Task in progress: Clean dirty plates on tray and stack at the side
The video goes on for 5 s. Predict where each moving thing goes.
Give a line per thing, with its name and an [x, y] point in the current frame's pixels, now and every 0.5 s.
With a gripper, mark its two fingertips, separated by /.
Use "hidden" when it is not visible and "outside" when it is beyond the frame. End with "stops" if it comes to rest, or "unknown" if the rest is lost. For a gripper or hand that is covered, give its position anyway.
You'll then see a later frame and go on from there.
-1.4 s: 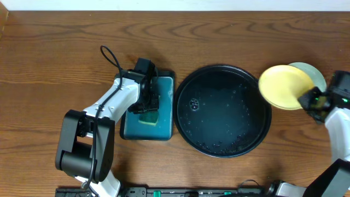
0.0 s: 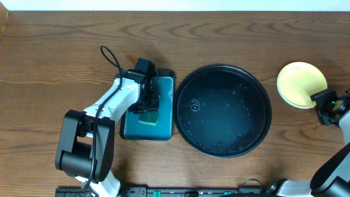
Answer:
robot's left gripper: [144, 110]/[153, 109] [137, 101]/[156, 99] [115, 115]/[135, 109] [110, 125]/[132, 119] [103, 129]/[126, 125] stops
robot's right gripper: [313, 95]/[319, 110] [273, 82]/[292, 96] [246, 88]/[272, 91] [251, 98]/[280, 100] [265, 114]/[298, 117] [264, 126]/[296, 129] [264, 134]/[296, 137] [267, 114]/[299, 118] [266, 106]/[296, 108] [258, 111]/[289, 112] [257, 112]/[287, 112]

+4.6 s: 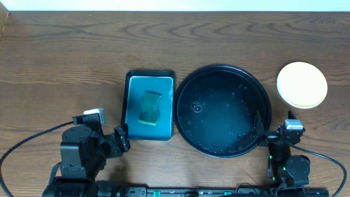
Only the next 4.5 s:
robot's left gripper: [103, 129]/[126, 125] [103, 129]/[126, 125] [103, 129]/[126, 125] [101, 127]/[124, 123] [102, 110]/[124, 109] [105, 112]/[127, 112] stops

